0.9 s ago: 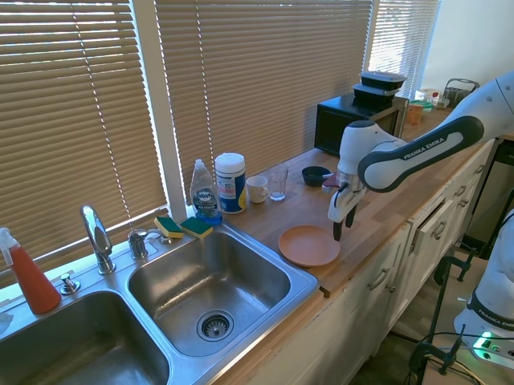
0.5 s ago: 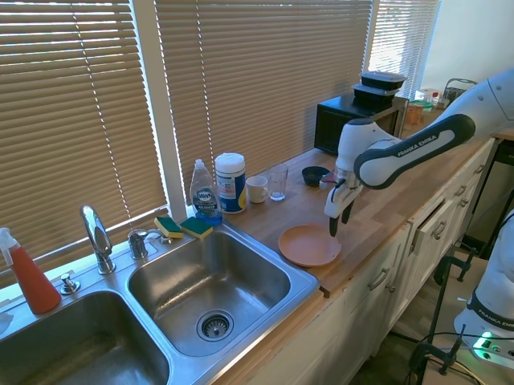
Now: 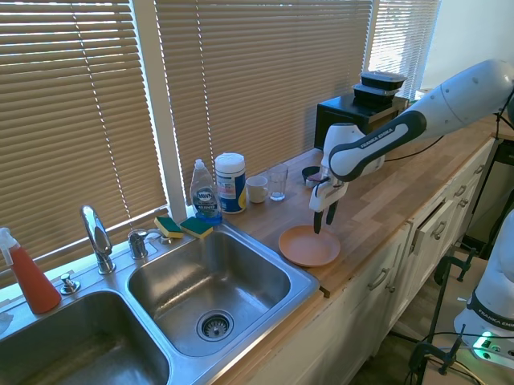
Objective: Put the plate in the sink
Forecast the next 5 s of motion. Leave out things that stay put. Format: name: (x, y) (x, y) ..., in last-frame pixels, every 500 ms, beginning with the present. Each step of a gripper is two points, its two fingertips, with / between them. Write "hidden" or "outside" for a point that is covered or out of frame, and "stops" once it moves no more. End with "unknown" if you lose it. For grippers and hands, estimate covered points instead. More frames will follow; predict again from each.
orange plate: (309, 245) (309, 245) (309, 246) (309, 246) (307, 245) (303, 236) (275, 250) (234, 275) (213, 308) (208, 310) (214, 314)
gripper: (329, 225)/(318, 234) (323, 232)/(312, 241) (323, 235)/(314, 242) (320, 237)/(316, 240) (317, 233)/(316, 234) (315, 224)/(315, 224) (293, 213)/(293, 213) (248, 241)/(248, 241) (226, 281)/(226, 281) (221, 282)/(221, 282) (223, 271)/(218, 276)

